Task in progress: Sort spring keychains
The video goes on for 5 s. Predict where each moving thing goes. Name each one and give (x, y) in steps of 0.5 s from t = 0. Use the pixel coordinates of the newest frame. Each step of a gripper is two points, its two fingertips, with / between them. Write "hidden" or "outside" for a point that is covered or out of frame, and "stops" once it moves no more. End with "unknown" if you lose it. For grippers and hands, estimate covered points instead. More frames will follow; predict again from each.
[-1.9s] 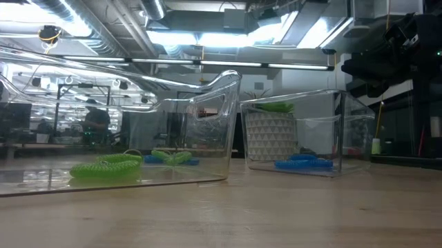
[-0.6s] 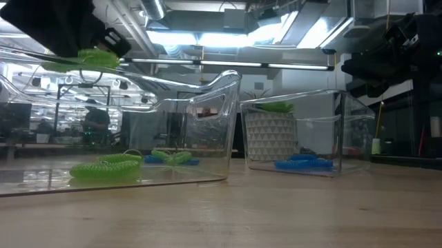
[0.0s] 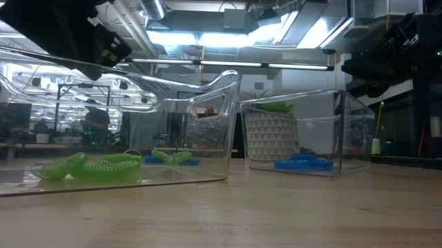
robot's left gripper: (96, 79)/(77, 69) (154, 10)/outside (182, 23)/(179, 13) (178, 67)/(182, 61) (170, 110)/(176, 107) (157, 144)/(163, 144) (150, 151)/(155, 151) (159, 150)/(165, 150) (158, 161)/(163, 161) (158, 158)/(161, 158) (158, 156)/(159, 156)

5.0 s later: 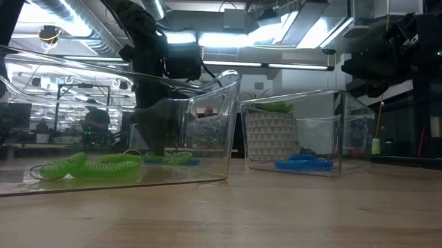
green spring keychain: (159, 158) (165, 143) (169, 105) (191, 58) hidden hidden hidden hidden hidden (110, 34) (120, 48)
robot's left gripper: (158, 156)/(159, 156) (164, 140)/(165, 139) (173, 104)/(174, 104) (194, 54)/(195, 54) (211, 1)/outside outside outside outside outside (116, 37)/(114, 35) (127, 49)/(124, 46)

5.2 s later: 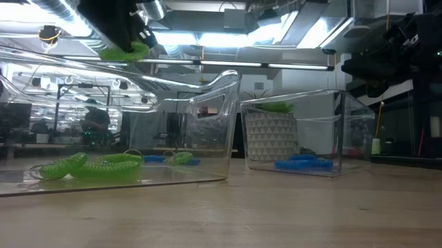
green spring keychain: (124, 52) (130, 149) (135, 156) stops
robot's left gripper: (130, 54)/(127, 51) (124, 68)/(116, 60) (139, 76)/(131, 70) (151, 85)/(150, 80) (153, 93)/(158, 89) (150, 117)/(155, 115) (150, 126)/(155, 125) (155, 125)/(160, 124) (155, 126)/(160, 125) (156, 126)/(162, 124) (159, 128)/(164, 126)

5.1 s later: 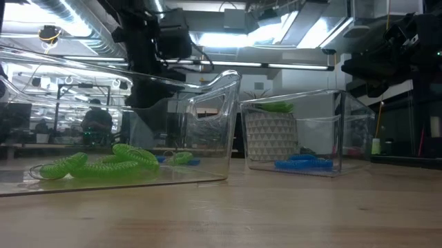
blue spring keychain: (154, 159) (154, 159) (154, 159) (159, 151) (171, 130) (183, 109) (196, 89) (209, 70) (221, 49) (228, 26) (236, 3)
robot's left gripper: (156, 133)/(161, 132) (148, 151)/(153, 154) (146, 161)/(150, 164) (146, 165)/(148, 165) (159, 148)/(159, 148) (184, 114)/(184, 114) (208, 77)/(208, 77) (212, 69)/(212, 68) (219, 57)/(219, 57) (230, 39)/(230, 38) (239, 5)/(239, 4)

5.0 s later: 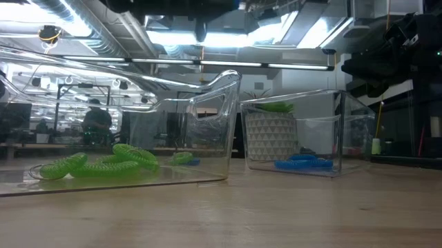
blue spring keychain: (236, 3) hidden hidden hidden hidden (275, 25) (277, 70) (281, 114) (288, 155) (290, 163) (290, 163)
robot's left gripper: (239, 5)/(239, 4) outside outside outside outside (278, 50)/(278, 49) (273, 92)/(274, 91) (269, 95)/(273, 92) (260, 57)/(264, 51) (208, 63)/(211, 59) (172, 93)/(173, 90)

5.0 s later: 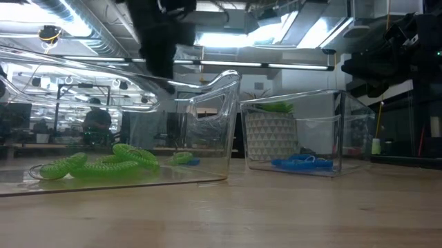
green spring keychain: (180, 158) (180, 158) (180, 158) (180, 158) (180, 158) (180, 158) (180, 158) (177, 160) (180, 146) (184, 128) (192, 100)
robot's left gripper: (172, 93)/(173, 90) (170, 116)/(172, 114) (170, 144)/(175, 143) (178, 153)/(183, 151) (176, 118)/(181, 116) (182, 130)/(176, 133) (184, 144)/(175, 146) (188, 158)/(178, 160) (185, 161)/(180, 162) (191, 138)/(190, 138) (196, 97)/(196, 97)

